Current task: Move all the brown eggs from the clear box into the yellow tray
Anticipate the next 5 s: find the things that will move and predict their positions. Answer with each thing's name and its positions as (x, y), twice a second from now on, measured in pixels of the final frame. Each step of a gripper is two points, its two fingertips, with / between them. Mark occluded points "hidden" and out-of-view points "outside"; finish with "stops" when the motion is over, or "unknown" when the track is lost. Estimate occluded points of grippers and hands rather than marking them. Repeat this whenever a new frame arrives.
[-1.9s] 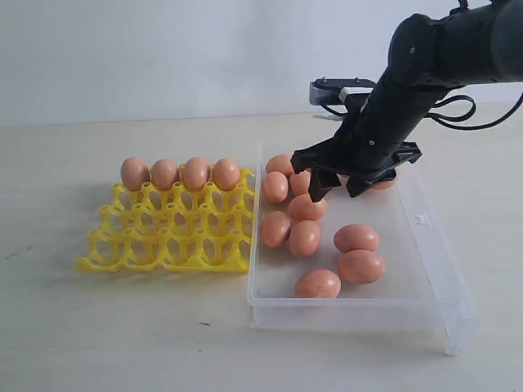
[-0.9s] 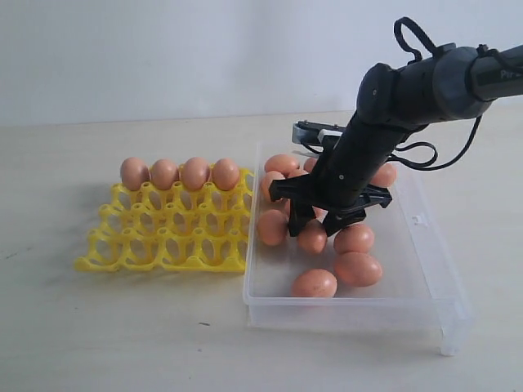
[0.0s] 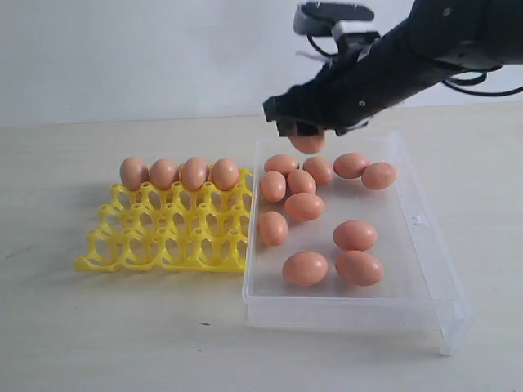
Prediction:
brown egg: (307, 138) hidden hidden hidden hidden hidden (124, 194) stops
brown egg: (305, 269) (295, 252) stops
robot's right gripper: (277, 131)/(311, 127) (104, 127)/(145, 106) (33, 132)/(74, 116) (83, 157)/(116, 144) (102, 172)/(133, 160) (104, 169)/(136, 156) (101, 170)/(138, 155) (118, 161)/(119, 160) (305, 140)/(320, 134) (350, 218)/(378, 199) (323, 216)/(341, 188)

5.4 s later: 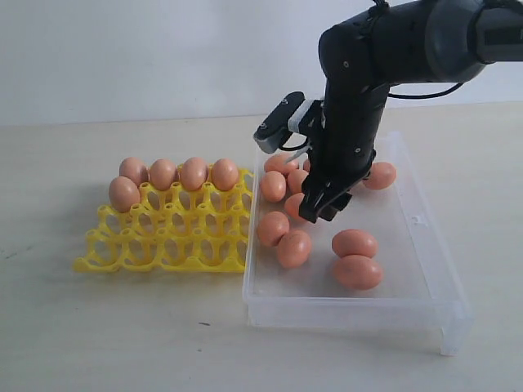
brown egg: (354, 244) (355, 244) (355, 245) (355, 246) (308, 180) hidden hidden hidden hidden hidden (156, 195)
brown egg: (357, 272) (357, 273) (359, 275) (360, 278) (328, 254) (332, 252) (343, 247) (337, 252) stops
robot's right gripper: (322, 216)/(341, 186) (336, 249)/(355, 212) (331, 255)/(349, 219) (334, 259)/(348, 231) (280, 180)/(307, 161) (201, 106)/(237, 94) (121, 150)/(154, 140) (121, 167)/(152, 157) (123, 167)/(154, 157) (124, 169)/(155, 158) (126, 173)/(162, 161)

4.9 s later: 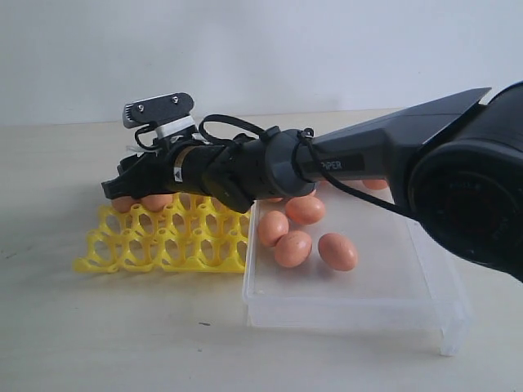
robot's right gripper: (122, 171)/(159, 158) (168, 129)/(169, 129) (285, 182)/(297, 176) (330, 251)/(367, 236) (321, 233)/(357, 218) (313, 236)/(348, 221) (318, 247)/(353, 231) (314, 239)/(343, 227) (229, 151)/(261, 137) (172, 154)/(203, 141) (147, 163)/(177, 150)

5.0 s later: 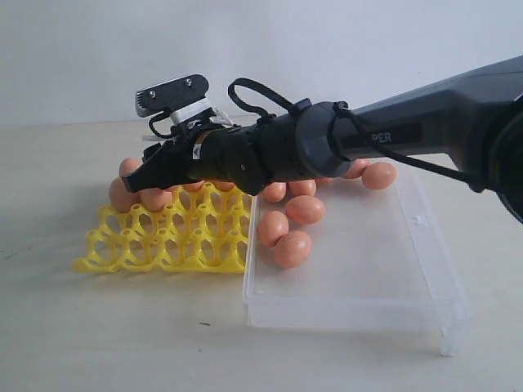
brown egg: hidden (190, 185) (189, 189) (189, 194) stops
brown egg: (305, 210) (305, 210) (305, 210) (305, 210) (305, 210) (305, 210) (305, 210) (305, 210) (305, 210) (296, 195) (275, 155)
robot's right gripper: (147, 163)/(177, 150) (167, 169)/(196, 157) (167, 169)/(196, 157) (170, 168)/(201, 155) (258, 130)/(258, 130) (308, 191)/(328, 176) (290, 175)/(314, 149) (281, 209)/(299, 179) (284, 227)/(301, 198) (284, 224)/(298, 201) (256, 154)/(283, 136)

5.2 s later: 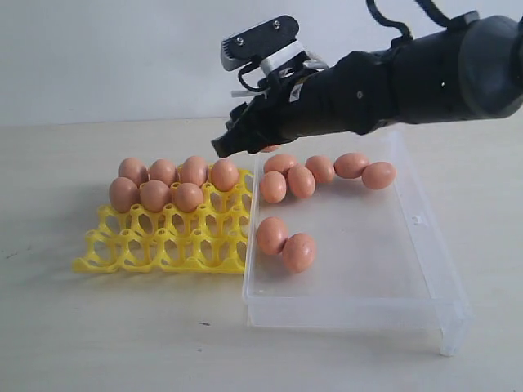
brown egg: (266, 139) hidden hidden (220, 182) (221, 181) (221, 197) stops
robot's right gripper: (231, 131)/(261, 114) (189, 151)/(221, 141) (183, 154)/(215, 147) (191, 169)/(222, 162) (195, 167)/(226, 160) (194, 166)/(226, 158) (203, 156)/(212, 154) (321, 179)/(335, 176) (296, 157)/(335, 152) (288, 165)/(320, 161) (283, 172)/(314, 168)

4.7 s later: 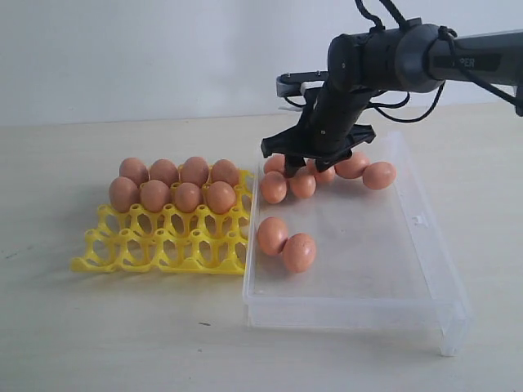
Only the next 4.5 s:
brown egg: (302, 182) (303, 182) (303, 181) (249, 175) (206, 171) hidden (121, 205) (119, 204) (116, 198) hidden
brown egg: (320, 170) (330, 168) (330, 169) (318, 170) (308, 171) (308, 171) hidden hidden hidden hidden
robot's right gripper: (287, 172)/(318, 168) (283, 177)/(313, 173) (284, 185)/(312, 181) (279, 169)/(308, 164) (129, 175)/(167, 160) (85, 199)/(120, 183) (82, 209)/(116, 196) (89, 203)/(123, 191) (85, 193)/(120, 182) (83, 197)/(117, 186)

